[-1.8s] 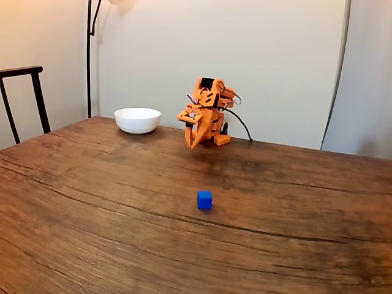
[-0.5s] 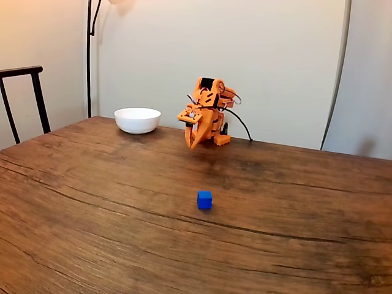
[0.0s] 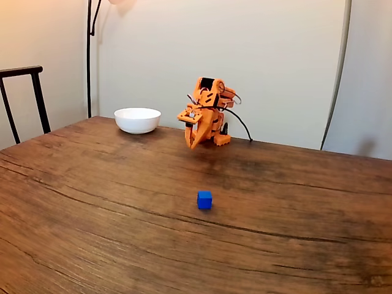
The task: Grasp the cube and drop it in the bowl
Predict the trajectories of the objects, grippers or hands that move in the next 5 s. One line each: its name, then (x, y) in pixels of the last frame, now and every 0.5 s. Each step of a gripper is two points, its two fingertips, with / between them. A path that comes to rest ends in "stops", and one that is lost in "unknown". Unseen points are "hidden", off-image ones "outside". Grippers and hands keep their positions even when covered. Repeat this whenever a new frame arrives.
gripper: (187, 143)/(187, 143) (187, 143)/(187, 143) (187, 143)/(187, 143) (187, 143)/(187, 143) (187, 143)/(187, 143) (189, 144)/(189, 144) (212, 142)/(212, 142) (214, 142)/(214, 142) (215, 121)/(215, 121) (210, 95)/(210, 95) (205, 86)/(205, 86)

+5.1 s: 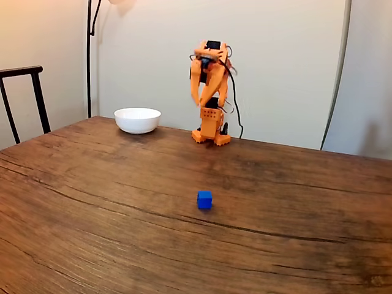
gripper: (201, 91)/(201, 91) (196, 109)/(196, 109) (201, 146)/(176, 146) (211, 164)/(174, 163) (218, 181)/(180, 179) (221, 199)/(183, 196) (221, 201)/(189, 199) (221, 202)/(198, 200) (221, 202)/(198, 200) (220, 204)/(206, 203) (220, 203)/(210, 202)

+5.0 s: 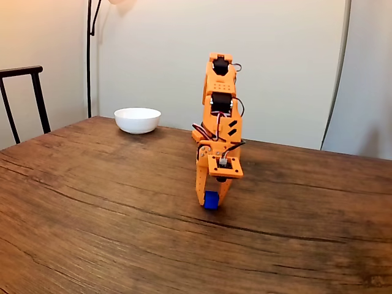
blue cube: (211, 200) (203, 179) (193, 151) (174, 103) (148, 75) (141, 74) (141, 88) (140, 96) hidden hidden hidden
gripper: (220, 203)/(210, 202) (222, 198)/(212, 197) (197, 146)/(188, 145) (175, 100)/(169, 99) (136, 67)/(136, 69) (130, 71)/(134, 73) (128, 85)/(132, 86) (129, 95)/(136, 98) (129, 99)/(139, 102) (126, 78)/(128, 80) (144, 71)/(143, 72)

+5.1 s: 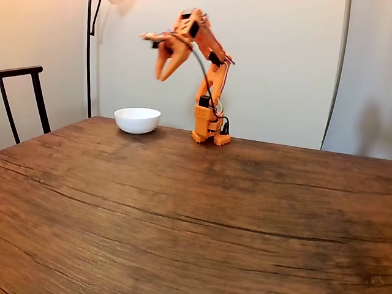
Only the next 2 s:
gripper: (153, 70)/(152, 70) (199, 56)/(199, 56) (213, 74)/(213, 74) (214, 94)/(214, 94) (203, 119)/(203, 119)

